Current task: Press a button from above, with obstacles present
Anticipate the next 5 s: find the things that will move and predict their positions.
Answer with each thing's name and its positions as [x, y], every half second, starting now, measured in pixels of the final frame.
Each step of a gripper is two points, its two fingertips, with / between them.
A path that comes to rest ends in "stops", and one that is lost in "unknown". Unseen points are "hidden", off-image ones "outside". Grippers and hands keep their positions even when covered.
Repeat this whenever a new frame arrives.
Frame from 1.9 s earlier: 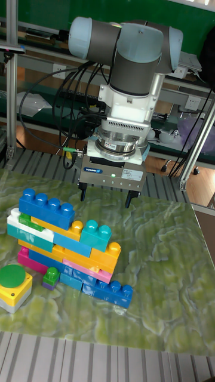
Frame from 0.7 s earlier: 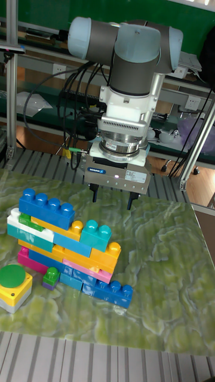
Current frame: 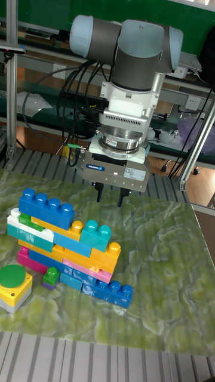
gripper: [99, 201]/[119, 206] [101, 200]/[113, 203] [104, 198]/[112, 200] [105, 197]/[111, 198] [107, 194]/[112, 196] [109, 195]/[115, 197] [112, 197]/[117, 198] [111, 195]/[117, 196] [106, 191]/[112, 192] [90, 195]/[96, 196] [76, 198]/[82, 199]

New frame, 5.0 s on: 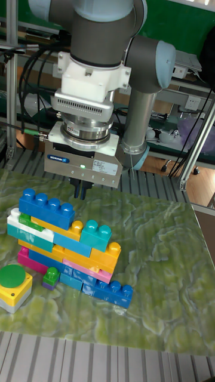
gripper: [76, 198]/[82, 199] [73, 201]/[79, 204] [50, 218]/[57, 221] [36, 238]/[42, 241] [23, 260]/[30, 262] [10, 281]/[17, 283] [14, 278]/[20, 279] [13, 275]/[19, 276] [10, 272]/[16, 273] [7, 272]/[13, 273] [6, 272]/[13, 274]

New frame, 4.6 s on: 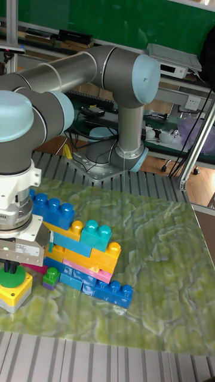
gripper: [7, 272]/[13, 273] [6, 273]/[12, 274] [6, 274]/[12, 275] [6, 275]/[12, 277] [5, 277]/[11, 279] [5, 278]/[11, 280] stops

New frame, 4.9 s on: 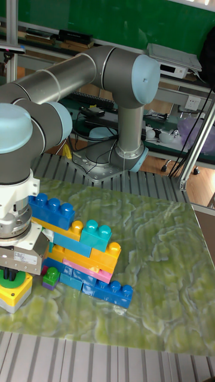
gripper: [6, 279]/[12, 281] [6, 279]/[12, 280] [6, 279]/[12, 280] [6, 278]/[12, 280] [7, 275]/[13, 277] [9, 265]/[15, 267] [11, 255]/[18, 257] [15, 245]/[22, 247] [26, 237]/[33, 238] [36, 228]/[44, 229] [50, 219]/[57, 220]

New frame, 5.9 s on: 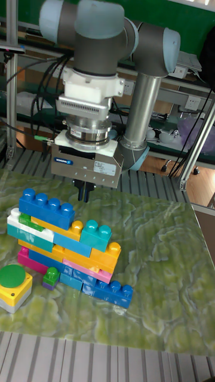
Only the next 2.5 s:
gripper: [80, 200]/[86, 202] [80, 205]/[85, 206] [81, 211]/[87, 213] [83, 219]/[89, 220] [84, 221]/[90, 222] [85, 219]/[90, 220]

